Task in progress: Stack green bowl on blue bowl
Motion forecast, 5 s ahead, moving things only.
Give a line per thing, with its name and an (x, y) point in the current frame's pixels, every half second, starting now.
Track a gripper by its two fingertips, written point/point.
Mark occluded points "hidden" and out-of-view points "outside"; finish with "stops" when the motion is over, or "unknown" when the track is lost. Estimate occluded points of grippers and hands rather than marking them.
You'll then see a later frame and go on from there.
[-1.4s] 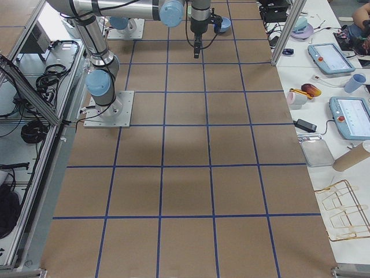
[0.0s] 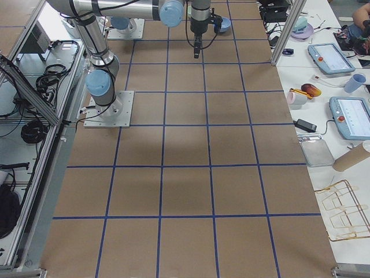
robot's left gripper: outside outside outside outside outside (194, 3)/(193, 7) (192, 11)/(192, 14) (191, 12)/(191, 15) stops

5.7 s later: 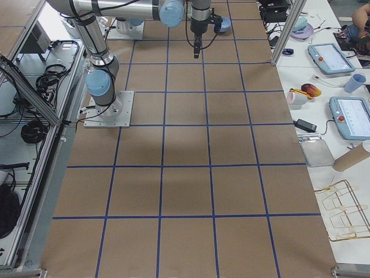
green bowl: hidden hidden hidden hidden (215, 1) (219, 5) (224, 9) (228, 13) (227, 14) (225, 16) (224, 18)
robot's left gripper: (191, 15)/(191, 15) (191, 13)/(191, 13) (193, 7)/(193, 7) outside/(200, 0) (208, 3)/(208, 3) (217, 7)/(218, 7) (221, 12)/(222, 12) (220, 17)/(221, 17) (219, 19)/(220, 19) (218, 18)/(219, 19) (216, 16)/(218, 16)

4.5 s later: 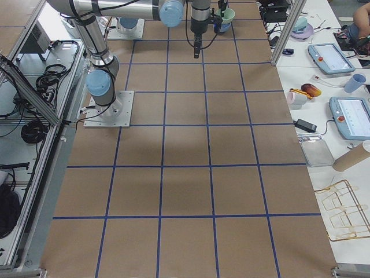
robot's left gripper: (218, 18)/(219, 19) (216, 16)/(218, 16) (214, 6)/(218, 8) outside/(216, 1) outside outside outside outside stops

